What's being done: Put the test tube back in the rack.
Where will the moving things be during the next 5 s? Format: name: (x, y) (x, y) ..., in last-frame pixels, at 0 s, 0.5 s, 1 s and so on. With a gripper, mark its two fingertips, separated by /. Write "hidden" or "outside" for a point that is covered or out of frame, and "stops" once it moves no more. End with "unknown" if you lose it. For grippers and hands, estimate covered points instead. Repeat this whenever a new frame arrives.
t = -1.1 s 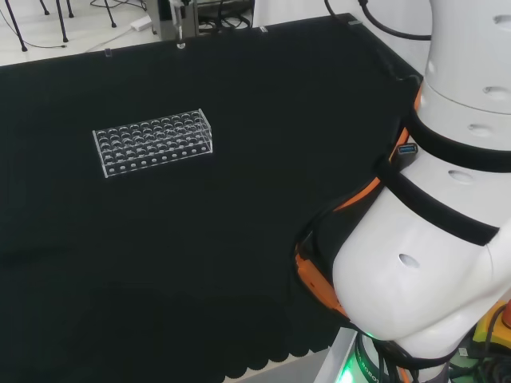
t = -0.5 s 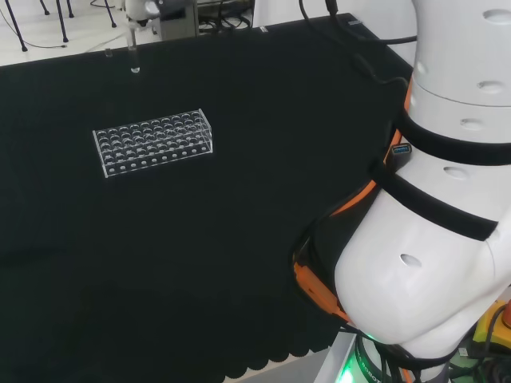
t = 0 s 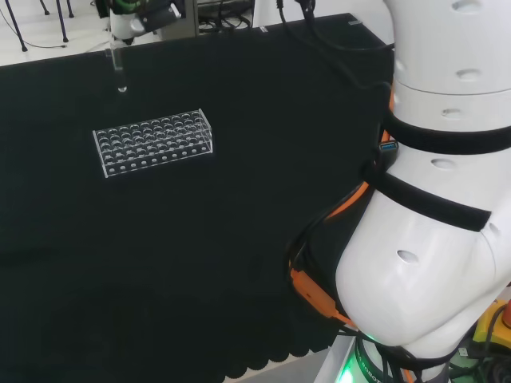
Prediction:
clear glass test tube: (117, 60) (106, 75) (106, 89) (111, 101) (113, 101) (111, 105) (106, 109) (107, 111) (110, 110) (110, 115) (110, 120)
robot gripper: (112, 43)/(127, 41) (102, 60)/(118, 58) (102, 75)/(117, 72) (107, 87)/(122, 85) (108, 88)/(124, 86) (106, 92)/(122, 90) (101, 95)/(117, 93) (101, 98)/(117, 95) (105, 97)/(120, 94) (106, 102)/(122, 100) (105, 108)/(120, 105)

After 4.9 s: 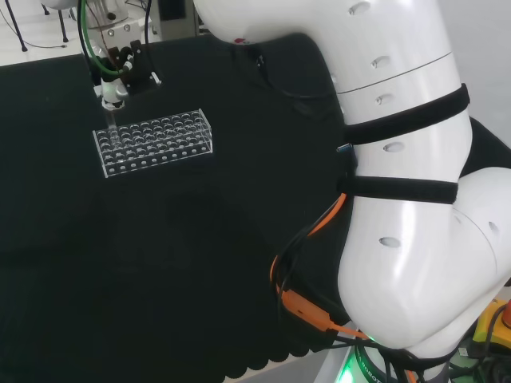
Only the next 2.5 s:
clear glass test tube: (110, 119) (111, 124) (113, 130) (116, 136) stops
robot gripper: (105, 107)/(121, 105) (104, 111)/(118, 109) (106, 117)/(120, 114) (111, 124)/(125, 120) (97, 106)/(121, 94) (86, 91)/(118, 73)

